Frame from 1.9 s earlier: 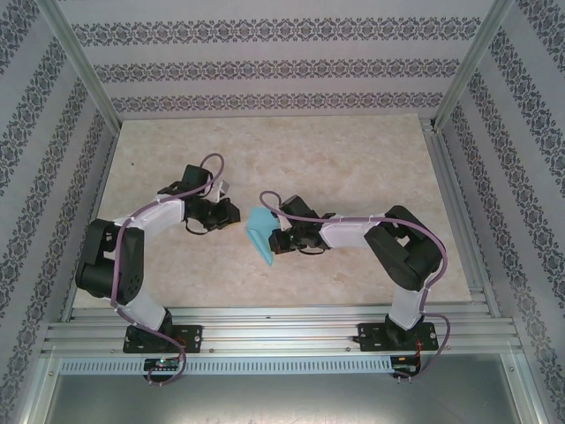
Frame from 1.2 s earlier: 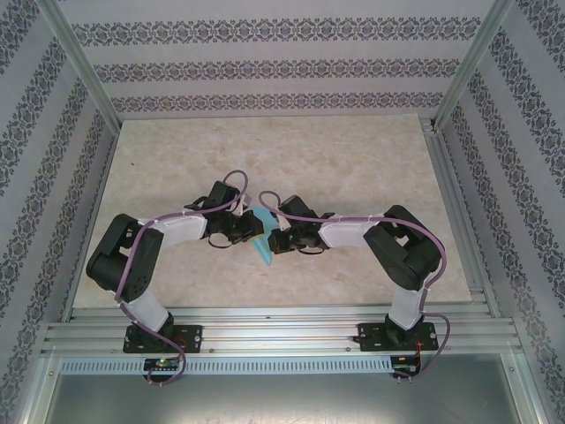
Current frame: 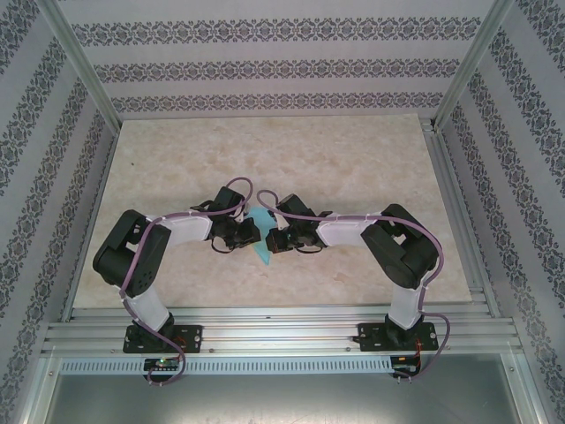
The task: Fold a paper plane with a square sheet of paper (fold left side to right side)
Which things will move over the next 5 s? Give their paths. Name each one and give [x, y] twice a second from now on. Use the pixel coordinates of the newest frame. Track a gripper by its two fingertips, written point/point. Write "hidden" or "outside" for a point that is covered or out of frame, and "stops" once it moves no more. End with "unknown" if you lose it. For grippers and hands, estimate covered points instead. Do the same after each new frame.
robot's right gripper: [268, 247]/[269, 247] [274, 240]/[278, 239] [256, 255]/[259, 256] [258, 260]/[261, 260] [258, 261]/[261, 261] [258, 245]/[262, 246] [257, 252]/[261, 253] [255, 256]/[258, 256] [254, 258]/[257, 258] [254, 260]/[258, 260] [260, 247]/[264, 248]

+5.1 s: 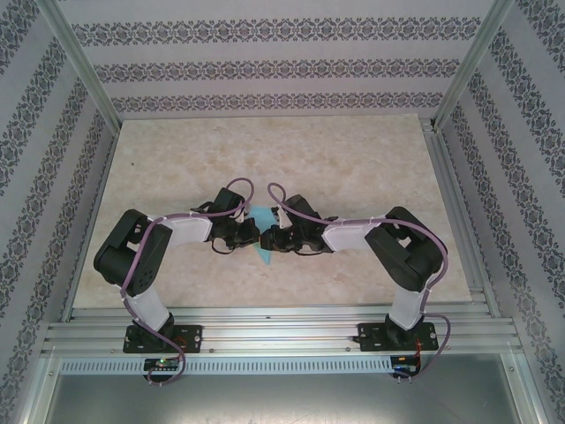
robot's left gripper: [258, 241]/[259, 241] [258, 241]/[259, 240] [246, 231]/[249, 230] [252, 237]/[254, 237] stops
robot's right gripper: [259, 246]/[263, 246] [262, 248]/[264, 248] [263, 248]/[264, 248] [263, 248]/[264, 248] [263, 247]/[264, 248] [253, 249]/[254, 249] [257, 250]/[258, 250] [258, 254]/[260, 255] [257, 257]/[259, 257] [258, 259]/[260, 259] [261, 267]/[263, 267]

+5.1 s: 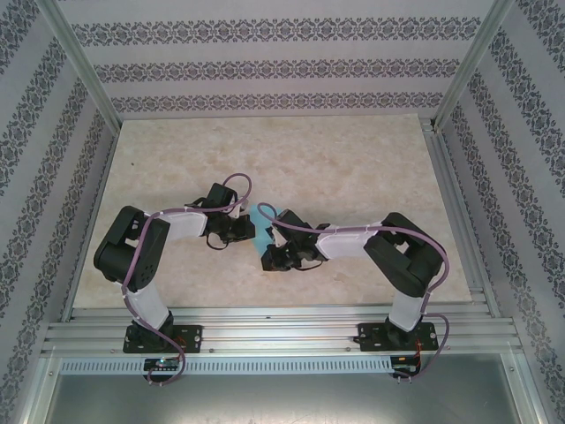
light blue paper: [261, 228] [261, 228] [261, 228] [260, 227] [260, 226] [260, 226] [259, 218] [261, 214] [264, 219] stops
robot's left gripper: [253, 236]/[254, 236] [253, 236]/[254, 236] [249, 235]/[253, 234] [253, 240]/[254, 240] [261, 245]/[261, 245] [261, 247]/[261, 247] [246, 231]/[247, 231] [250, 228]/[251, 228] [261, 238]/[263, 238] stops
robot's right gripper: [263, 269]/[265, 269] [257, 256]/[259, 256] [261, 262]/[264, 262] [262, 262]/[263, 262] [262, 262]/[263, 262] [262, 262]/[263, 262] [263, 262]/[263, 262] [267, 260]/[268, 260] [265, 230]/[267, 231] [264, 243]/[266, 243] [266, 251]/[267, 252]

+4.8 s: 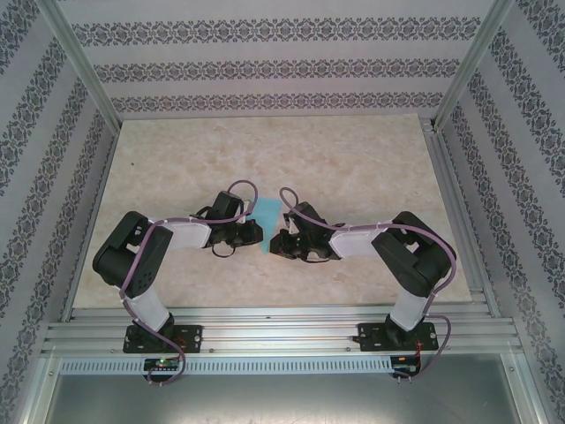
robot's left gripper: [261, 238]/[263, 238] [261, 238]/[263, 238] [260, 230]/[264, 229] [258, 229]/[259, 229] [263, 236]/[264, 236] [259, 234]/[261, 233] [258, 232]/[260, 232] [257, 229]/[259, 229] [254, 224]/[256, 224] [247, 214]/[250, 214] [231, 197]/[237, 195]

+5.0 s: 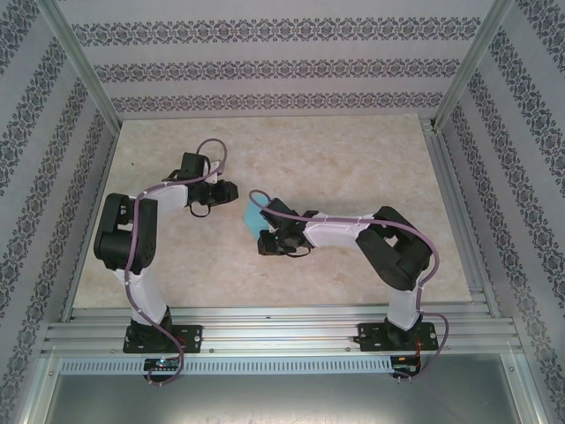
robot's left gripper: [231, 197]/[237, 195] [226, 219]/[234, 213] [234, 222]/[243, 215] [240, 218]/[249, 211] [244, 218]/[252, 211] [244, 219]/[252, 213] [242, 224]/[250, 218] stops
robot's right gripper: [262, 251]/[265, 251] [274, 219]/[279, 219] [264, 228]/[268, 229] stops

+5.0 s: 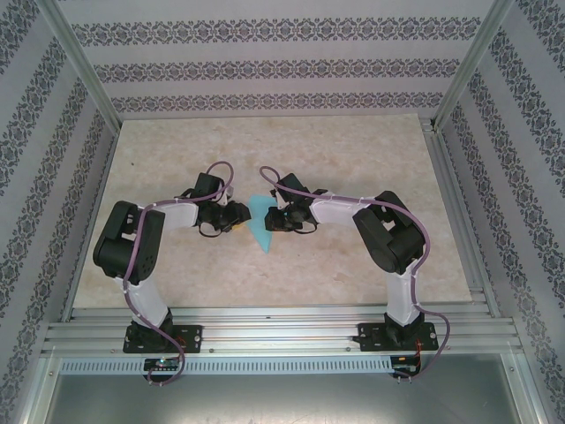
robot's right gripper: [268, 227]/[271, 227] [268, 227]/[271, 227] [267, 227]/[271, 227] [268, 226]/[274, 226] [262, 237]/[271, 235] [261, 251]/[271, 246] stops

